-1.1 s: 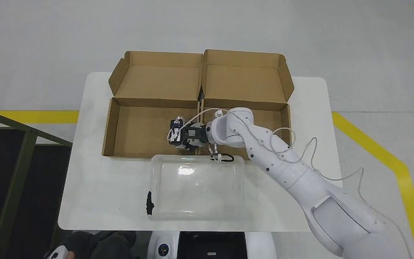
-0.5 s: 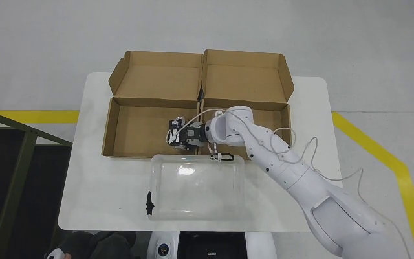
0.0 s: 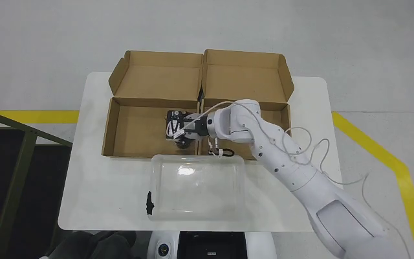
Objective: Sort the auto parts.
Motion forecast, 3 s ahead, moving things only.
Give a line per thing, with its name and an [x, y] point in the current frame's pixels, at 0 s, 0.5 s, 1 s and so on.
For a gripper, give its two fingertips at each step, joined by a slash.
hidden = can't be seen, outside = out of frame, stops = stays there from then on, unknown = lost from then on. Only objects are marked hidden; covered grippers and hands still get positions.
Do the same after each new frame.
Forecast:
robot's right gripper: [168, 141]/[170, 119] [171, 140]/[175, 114] [206, 145]/[218, 118] [237, 147]/[258, 121] [275, 150]/[305, 129] [293, 155]/[331, 135] [293, 158]/[336, 136]

